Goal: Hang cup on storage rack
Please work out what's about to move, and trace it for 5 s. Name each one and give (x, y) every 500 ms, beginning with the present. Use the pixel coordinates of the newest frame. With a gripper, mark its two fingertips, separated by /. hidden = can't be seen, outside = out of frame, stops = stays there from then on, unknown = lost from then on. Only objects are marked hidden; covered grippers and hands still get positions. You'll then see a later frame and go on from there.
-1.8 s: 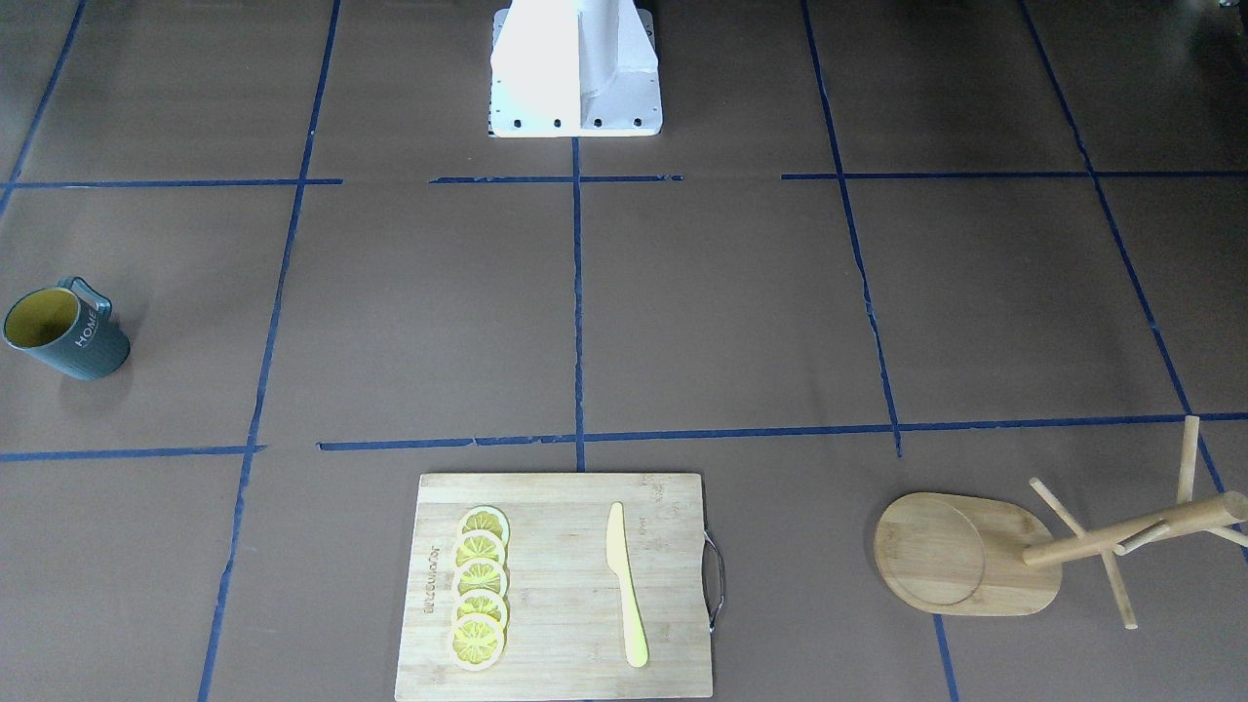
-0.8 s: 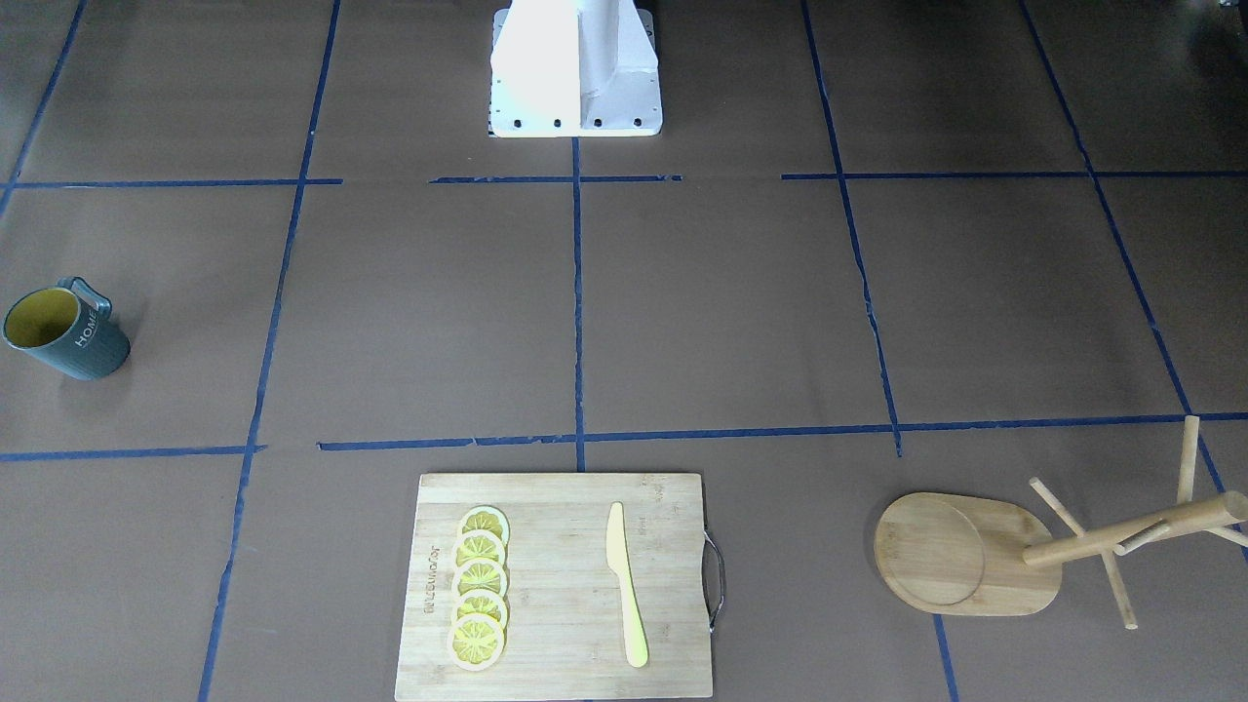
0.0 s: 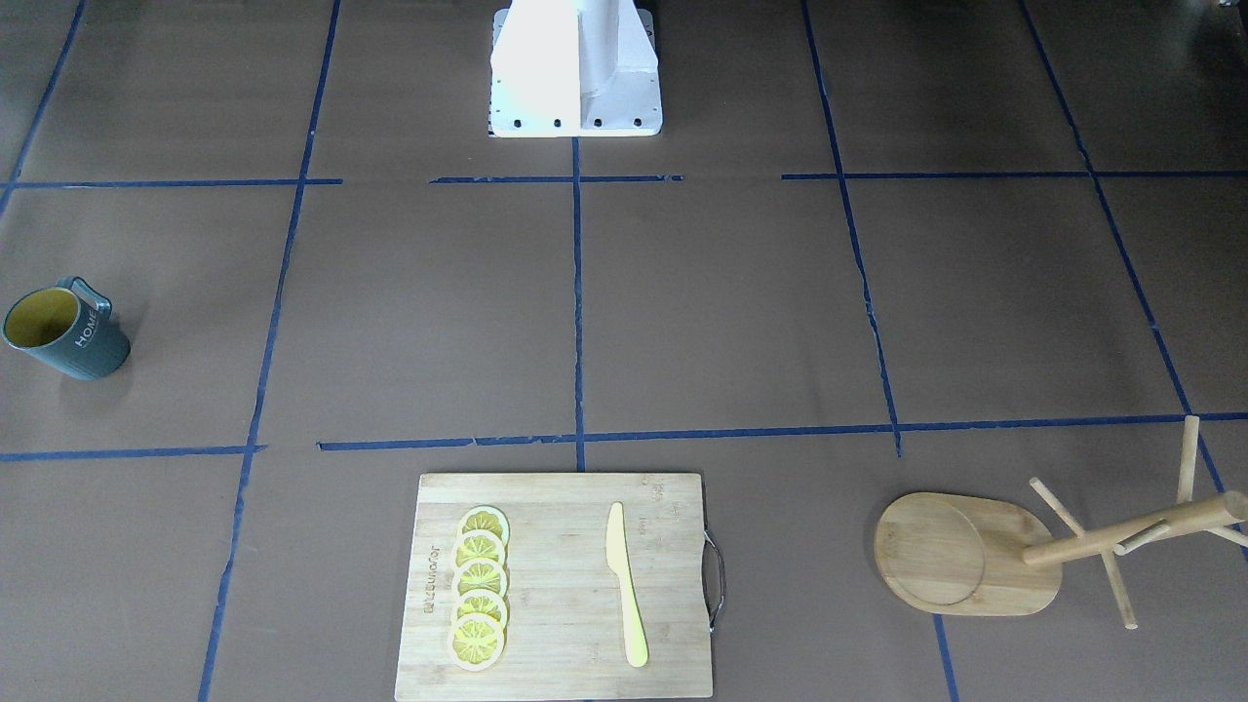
blue mug with yellow interior: (68, 330) (68, 330) (68, 330) (68, 330) (68, 330) (68, 330) (55, 333) (39, 336) (41, 338) (252, 321) (426, 305)
robot's right gripper: outside outside outside (5, 300)/outside (42, 302)/outside (54, 304)/outside (41, 310)/(13, 313) outside outside (186, 310)/(182, 308) (416, 271)/(413, 269)

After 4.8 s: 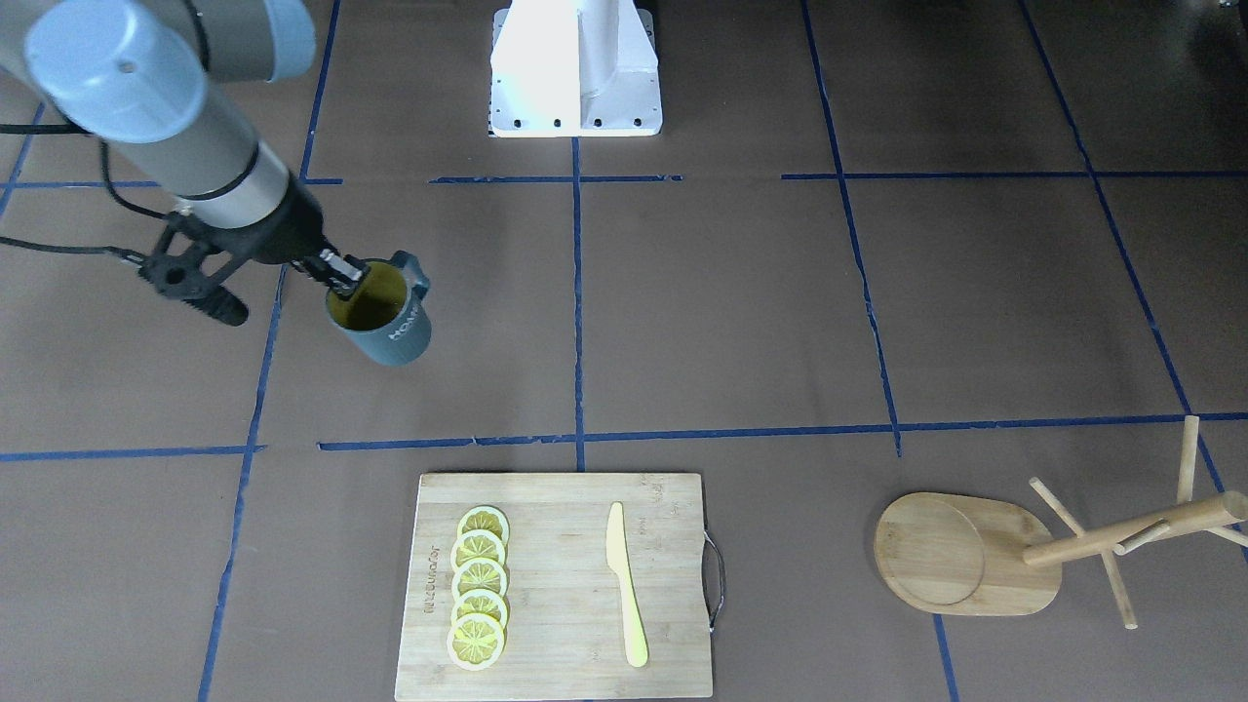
blue mug with yellow interior: (382, 310) (497, 298) (560, 303) (576, 312) stops
robot's left gripper: outside outside outside outside outside outside outside outside outside/(1210, 222) (1098, 243)/(1024, 206) (895, 257)/(835, 205)
robot's right gripper: (342, 288)/(339, 286) (498, 259)/(496, 257) (557, 275)/(555, 273) (559, 283)/(558, 280) (565, 280)/(564, 277) (568, 278)/(564, 268) (582, 292)/(558, 242) (558, 300)/(527, 244) (456, 312)/(415, 261) (357, 340)/(297, 299) (248, 344)/(166, 326)

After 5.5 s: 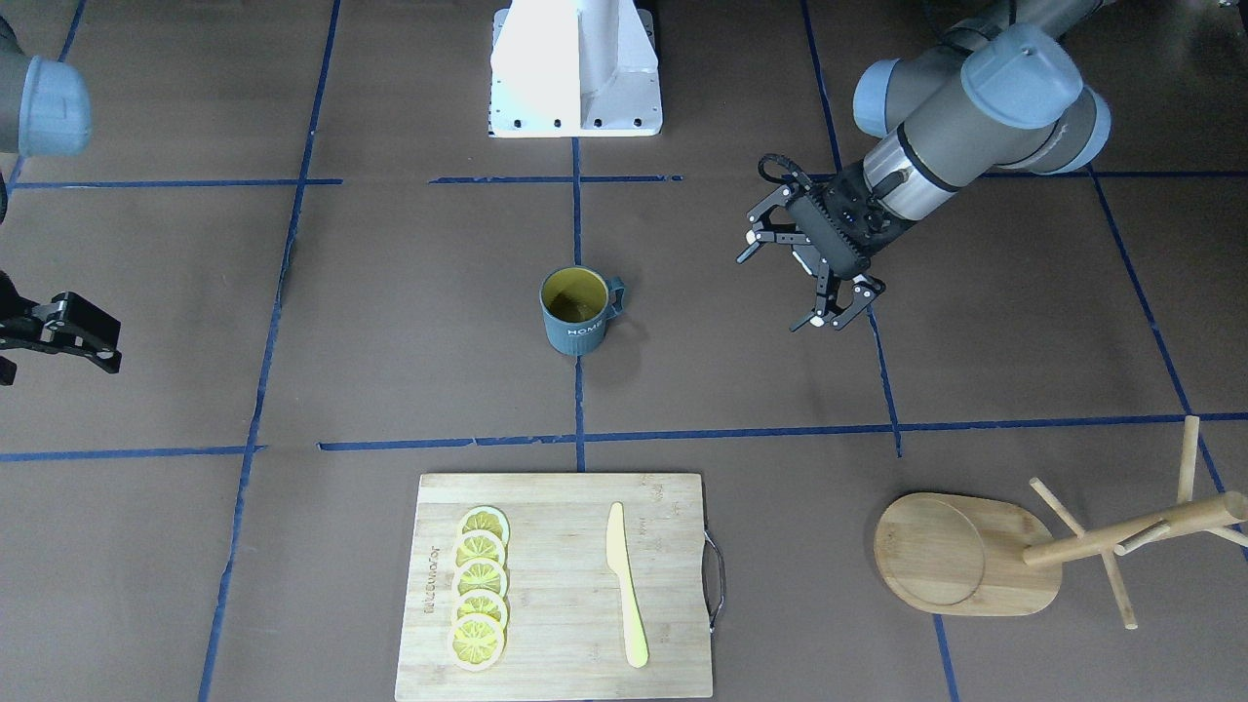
blue mug with yellow interior: (579, 310) (579, 310) (579, 311) (578, 312) (578, 313) (582, 315) (594, 318) (625, 330) (735, 377) (844, 424) (942, 485)
robot's left gripper: (793, 322)/(744, 261) (722, 342)/(678, 288) (673, 313)/(635, 260) (634, 317)/(598, 265) (628, 325)/(594, 277) (605, 311)/(592, 297) (593, 292)/(582, 281) (646, 316)/(632, 305) (754, 351)/(738, 342) (831, 381)/(819, 378) (897, 453)/(895, 452)
robot's right gripper: (120, 356)/(24, 365) (23, 344)/outside (4, 335)/outside (3, 335)/outside (3, 335)/outside (5, 339)/outside (4, 338)/outside outside outside outside outside

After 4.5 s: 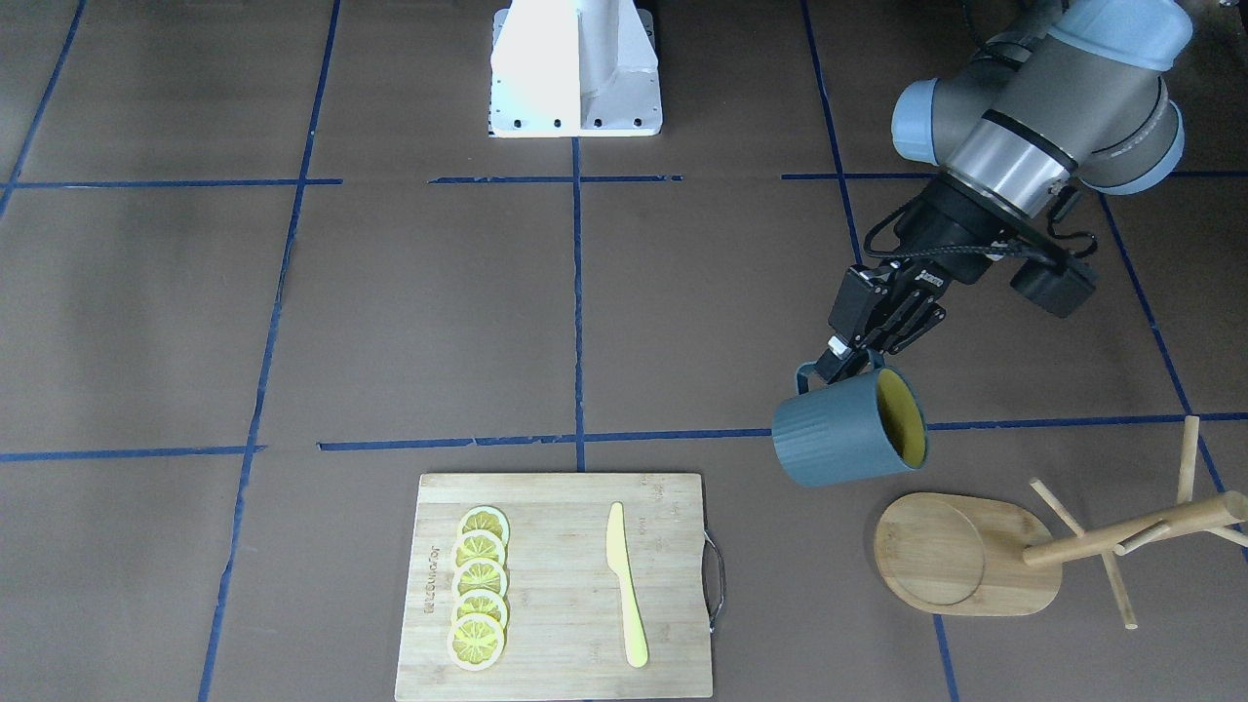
blue mug with yellow interior: (850, 427) (948, 488) (1014, 527) (1005, 515) (1013, 522) (1034, 541) (1061, 559) (1084, 573) (1091, 572) (1097, 558) (1104, 548)
robot's left gripper: (835, 383)/(823, 380) (901, 456)/(899, 456) (959, 487)/(967, 485) (938, 470)/(951, 467) (948, 484)/(962, 483) (993, 522)/(1010, 522) (1006, 532)/(1024, 532) (1018, 534)/(1038, 535) (1034, 527)/(1056, 529) (1044, 512)/(1069, 514) (1056, 503)/(1082, 505)

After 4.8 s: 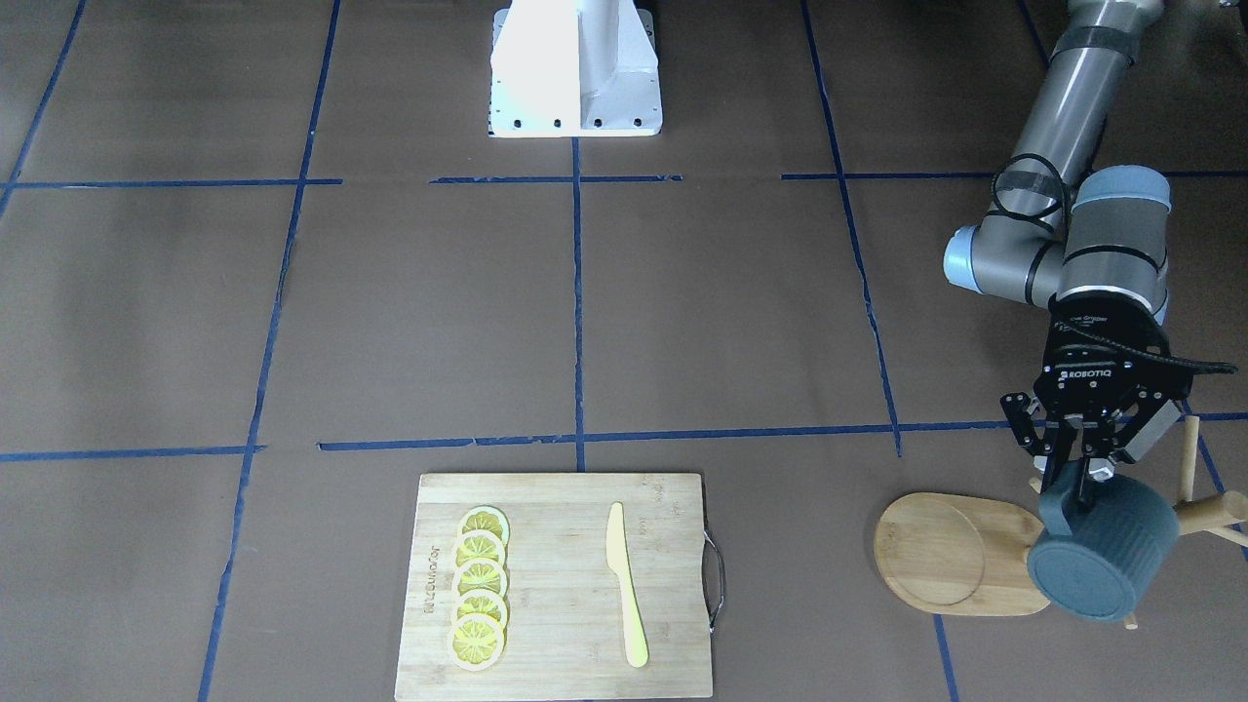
blue mug with yellow interior: (1102, 548) (1107, 549) (1111, 549) (1116, 551) (1122, 557) stops
robot's left gripper: (1051, 506)/(1077, 508) (1062, 500)/(1089, 503) (1071, 495)/(1097, 498) (1065, 494)/(1101, 499) (1038, 481)/(1144, 492) (1059, 461)/(1175, 469) (1082, 386)/(1197, 390) (1169, 338)/outside outside outside outside

